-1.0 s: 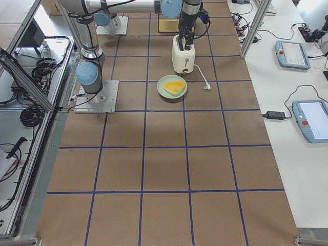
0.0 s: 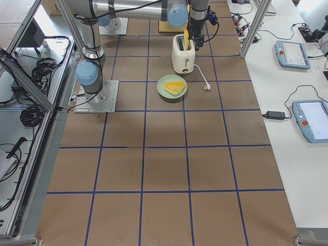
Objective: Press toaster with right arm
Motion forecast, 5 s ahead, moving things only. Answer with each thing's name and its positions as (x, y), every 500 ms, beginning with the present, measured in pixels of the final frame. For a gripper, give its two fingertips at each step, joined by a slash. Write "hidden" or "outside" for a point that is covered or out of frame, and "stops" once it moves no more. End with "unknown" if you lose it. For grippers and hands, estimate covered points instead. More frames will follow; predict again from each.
toaster lever: (188, 60) (188, 60) (188, 60) (188, 60) (187, 61) (187, 61) (187, 62) (187, 64) stops
black robot gripper: (196, 50)/(198, 50) (199, 53)/(200, 52) (194, 55)/(196, 55) (189, 58)/(191, 58) (188, 60)/(190, 60) (187, 61)/(189, 61) (186, 63)/(188, 63) (185, 65)/(187, 65) (185, 67)/(187, 67) (186, 68)/(187, 68) (186, 65)/(188, 65)

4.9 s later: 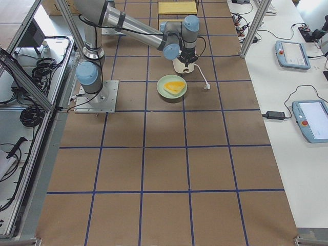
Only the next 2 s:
black robot gripper: (186, 67)/(188, 67) (186, 57)/(188, 57) (185, 48)/(187, 48) (183, 49)/(185, 49) (181, 49)/(183, 50)

